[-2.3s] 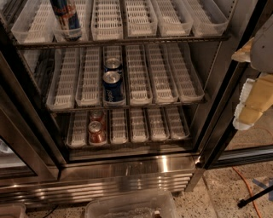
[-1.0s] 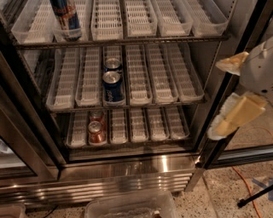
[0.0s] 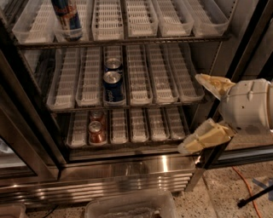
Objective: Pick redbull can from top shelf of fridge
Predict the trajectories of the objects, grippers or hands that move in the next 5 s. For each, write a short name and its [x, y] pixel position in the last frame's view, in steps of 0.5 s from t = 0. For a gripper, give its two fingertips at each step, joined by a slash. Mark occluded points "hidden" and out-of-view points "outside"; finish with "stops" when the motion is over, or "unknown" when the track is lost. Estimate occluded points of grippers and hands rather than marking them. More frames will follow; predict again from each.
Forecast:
robot gripper: [197, 77]/[180, 149] [193, 75]/[175, 146] [185, 72]/[162, 139] [183, 68]/[155, 130] [180, 63]/[149, 122] [176, 57]/[141, 112] [169, 46]/[131, 100] [157, 35]/[114, 84] [154, 31]/[108, 79] [151, 33]/[97, 77] [141, 34]/[78, 74]

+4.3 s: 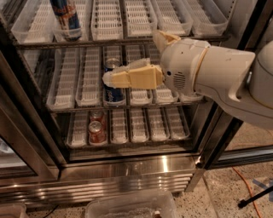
robot gripper: [155, 33]/[104, 78] [145, 34]/[84, 75] [136, 32]/[72, 70] [129, 29]/[63, 65] [122, 26]/[55, 60] [120, 25]/[51, 57] [118, 23]/[47, 55] [107, 26]/[58, 46] [101, 26]/[62, 42] [99, 25]/[60, 42] [98, 24]/[59, 41]

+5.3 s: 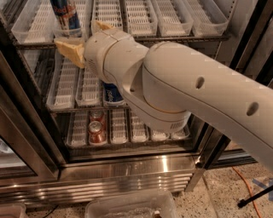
robot gripper: [93, 22]/[55, 40] [88, 18]/[51, 35] [82, 14]/[46, 29] [82, 14]/[50, 29] [85, 12]/[55, 26] [85, 9]/[54, 22] [84, 3]/[49, 17] [81, 3]/[52, 15] [82, 2]/[46, 18] [82, 1]/[42, 20] [78, 0]/[40, 20]

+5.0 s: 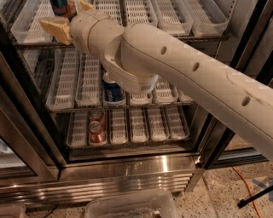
red bull can: [65, 15] [65, 15] [64, 15] [61, 14] [61, 14] [62, 12] [63, 6] [60, 2] [58, 1] stops
robot gripper: [78, 0]/[40, 20] [77, 1]/[41, 19] [73, 2]/[44, 18] [68, 3]/[45, 15] [68, 2]/[45, 15] [69, 2]/[46, 12] [71, 0]/[47, 6] [69, 0]/[44, 2] [68, 0]/[42, 1] [67, 0]/[41, 3] [67, 0]/[41, 5]

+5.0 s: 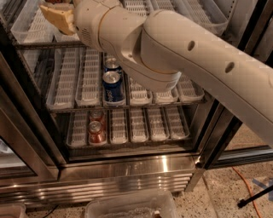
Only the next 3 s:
red bull can: [57, 1] [59, 9] [63, 20] [67, 33] [71, 44] [76, 55] [81, 65]
robot gripper: [67, 0]/[41, 5] [70, 0]/[45, 16] [74, 10]/[49, 29] [78, 25]/[54, 43] [82, 36]/[59, 54] [86, 47]/[63, 64] [90, 57]/[67, 75]

